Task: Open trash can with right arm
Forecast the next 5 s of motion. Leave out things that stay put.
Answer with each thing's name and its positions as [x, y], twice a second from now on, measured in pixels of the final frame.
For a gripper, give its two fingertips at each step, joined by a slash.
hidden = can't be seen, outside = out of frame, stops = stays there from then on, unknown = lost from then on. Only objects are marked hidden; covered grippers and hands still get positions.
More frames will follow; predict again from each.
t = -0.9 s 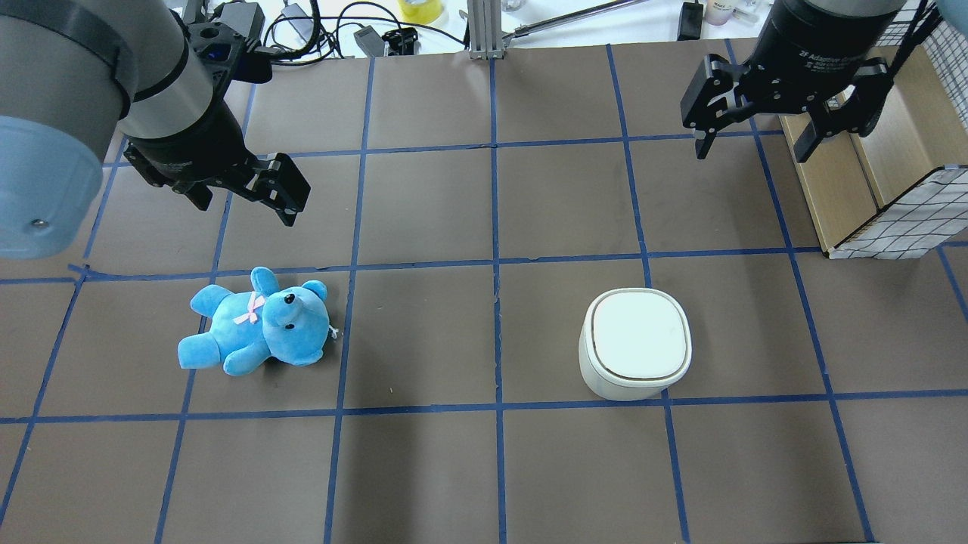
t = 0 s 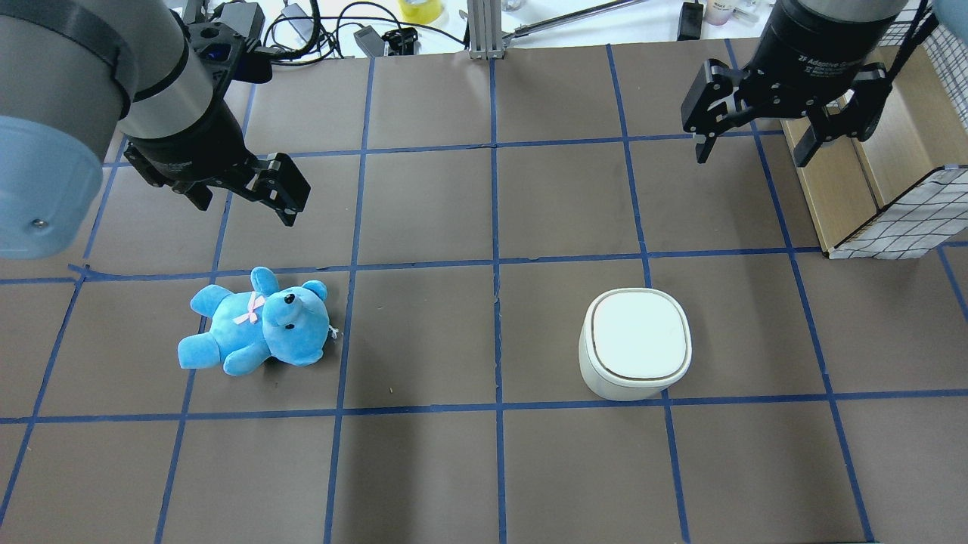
robot's right gripper: [704, 157]/[797, 161] [710, 158]/[802, 162] [708, 164]/[800, 168] [701, 169]/[791, 174] [701, 183]/[780, 187] [711, 206]/[752, 209] [712, 246]/[712, 246] [689, 291]/[690, 291] [683, 317]/[683, 317] [680, 343]/[680, 343] [679, 353]/[679, 353]

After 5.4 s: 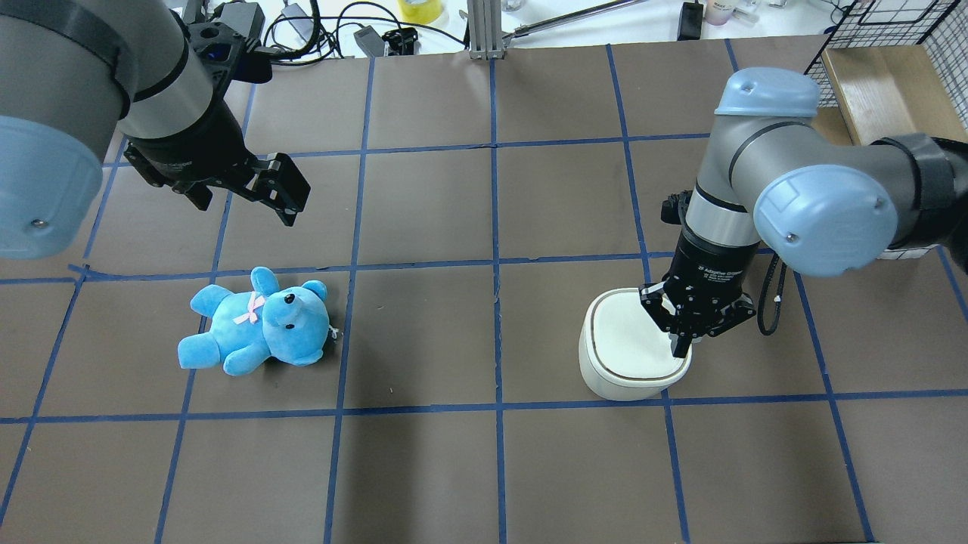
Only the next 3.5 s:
robot's right gripper: [678, 354]/[679, 354] [674, 350]/[675, 350] [675, 348]/[675, 348] [677, 312]/[678, 312] [679, 227]/[718, 232] [692, 182]/[773, 188] [697, 169]/[786, 175] [694, 169]/[783, 176]

